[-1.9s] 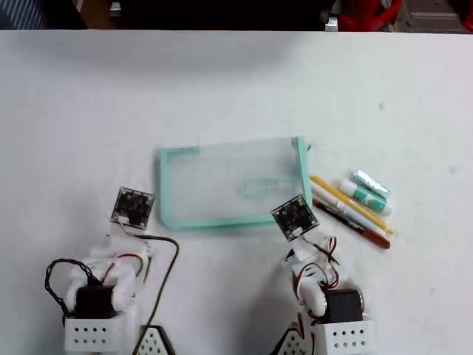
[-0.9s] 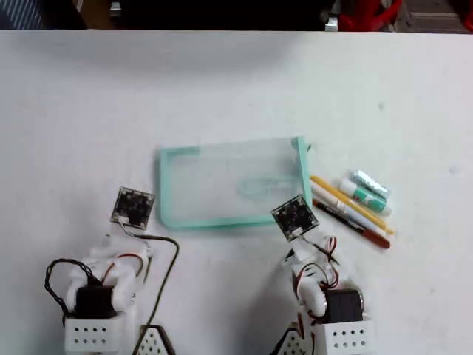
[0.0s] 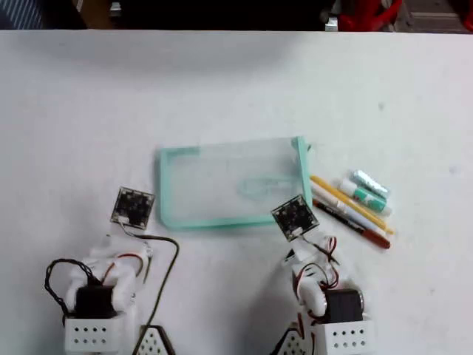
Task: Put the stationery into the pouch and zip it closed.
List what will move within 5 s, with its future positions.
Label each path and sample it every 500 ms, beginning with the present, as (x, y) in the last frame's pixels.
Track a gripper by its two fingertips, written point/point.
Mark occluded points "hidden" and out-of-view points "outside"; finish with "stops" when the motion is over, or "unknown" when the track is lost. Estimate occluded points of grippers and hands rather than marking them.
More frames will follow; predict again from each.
left gripper: (124, 241)/(129, 243) (124, 241)/(129, 243) (124, 241)/(129, 243) (124, 241)/(129, 243) (124, 241)/(129, 243) (121, 214)/(133, 214) (118, 187)/(137, 185) (147, 171)/(163, 172) (176, 155)/(190, 160) (162, 158)/(178, 162) (154, 162)/(171, 164)
right gripper: (295, 241)/(300, 239) (295, 241)/(300, 239) (285, 241)/(290, 238) (258, 231)/(263, 228) (207, 207)/(211, 203) (241, 191)/(253, 183) (274, 175)/(295, 162) (269, 179)/(282, 170) (265, 182)/(270, 178) (252, 190)/(257, 186) (249, 192)/(254, 188)

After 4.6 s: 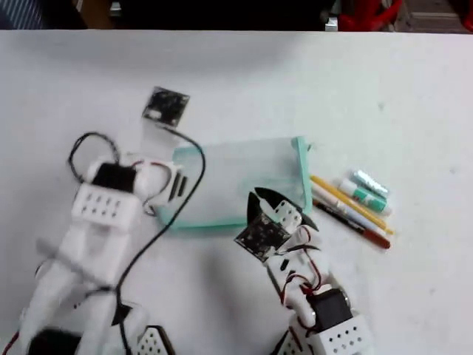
left gripper: (160, 159)/(176, 163) (152, 163)/(170, 164) (140, 160)/(157, 160) (123, 158)/(141, 157) (130, 160)/(148, 159) (136, 159)/(153, 158) (137, 158)/(154, 158) (137, 158)/(154, 158) (137, 158)/(154, 158) (136, 159)/(154, 159) (130, 161)/(155, 161)
right gripper: (250, 192)/(254, 188) (248, 192)/(253, 188) (248, 192)/(253, 188) (248, 192)/(253, 188) (254, 189)/(259, 185) (264, 193)/(269, 189) (276, 185)/(281, 183) (277, 185)/(284, 182) (275, 188)/(284, 184) (278, 189)/(289, 184) (300, 185)/(313, 182)

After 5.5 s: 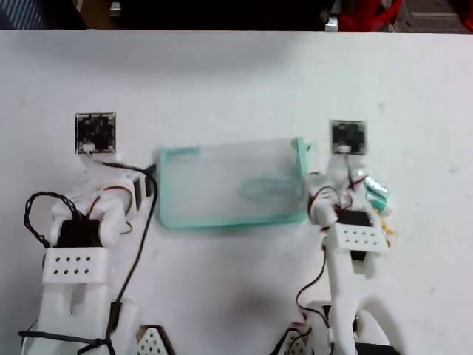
translucent zipper pouch with teal trim: (234, 184) (234, 184) (234, 184) (220, 188) (197, 194) (188, 197) (188, 197) (182, 184) (225, 158) (216, 151) (233, 153)
left gripper: (124, 163)/(156, 163) (97, 162)/(121, 159) (82, 160)/(100, 155) (105, 156)/(123, 152) (111, 155)/(129, 152) (112, 155)/(136, 152) (115, 155)/(148, 152) (117, 155)/(156, 154) (117, 155)/(157, 155) (116, 156)/(158, 156) (111, 158)/(159, 161)
right gripper: (323, 181)/(336, 180) (314, 171)/(330, 170) (313, 162)/(331, 161) (303, 161)/(315, 160) (279, 164)/(286, 161) (270, 164)/(276, 161) (267, 162)/(272, 159) (249, 133)/(254, 129) (242, 110)/(247, 106) (241, 105)/(246, 101) (272, 107)/(278, 104)

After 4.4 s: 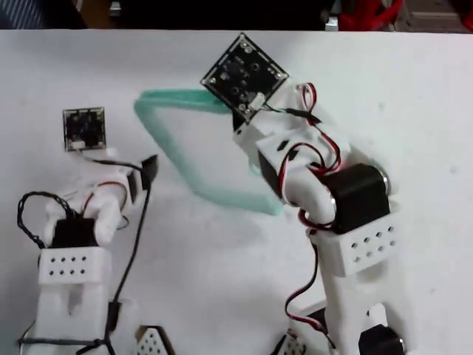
translucent zipper pouch with teal trim: (212, 151) (230, 152) (254, 171) (270, 193) (265, 195) (253, 171) (234, 168) (224, 177) (220, 179) (217, 174) (212, 176)
left gripper: (117, 155)/(157, 155) (112, 157)/(159, 160) (134, 164)/(182, 185) (181, 167)/(220, 210) (227, 162)/(249, 208) (229, 162)/(238, 175) (211, 156)/(221, 161) (200, 170)/(219, 179) (192, 191)/(230, 208) (192, 185)/(214, 188) (200, 184)/(209, 186)
right gripper: (235, 104)/(240, 101) (266, 107)/(271, 103) (310, 141)/(320, 134) (337, 180)/(350, 167) (322, 181)/(332, 166) (303, 131)/(310, 126) (275, 114)/(281, 111) (260, 111)/(265, 108) (253, 115)/(258, 112) (259, 116)/(265, 112) (226, 137)/(231, 133)

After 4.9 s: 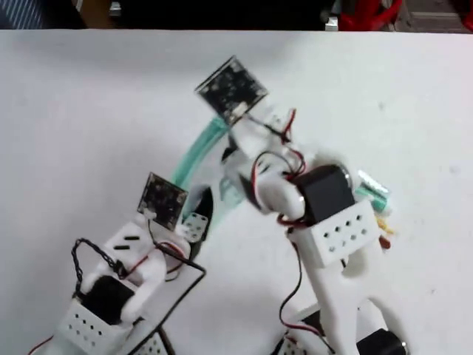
translucent zipper pouch with teal trim: (211, 176) (215, 174) (219, 174) (222, 177) (221, 175) (214, 168) (213, 170) (215, 170) (219, 170) (215, 170) (211, 169)
left gripper: (200, 183)/(209, 186) (200, 185)/(210, 187) (201, 186)/(210, 189) (201, 185)/(211, 190) (201, 184)/(211, 189) (199, 183)/(208, 186) (199, 184)/(207, 187) (199, 185)/(209, 189) (197, 184)/(223, 201) (196, 179)/(210, 187) (195, 178)/(207, 184)
right gripper: (230, 131)/(235, 127) (211, 161)/(215, 157) (197, 190)/(201, 185) (204, 215)/(207, 209) (211, 209)/(220, 206) (216, 158)/(236, 152) (219, 127)/(241, 114) (221, 126)/(238, 114) (218, 136)/(254, 103) (216, 149)/(261, 85) (230, 155)/(277, 103)

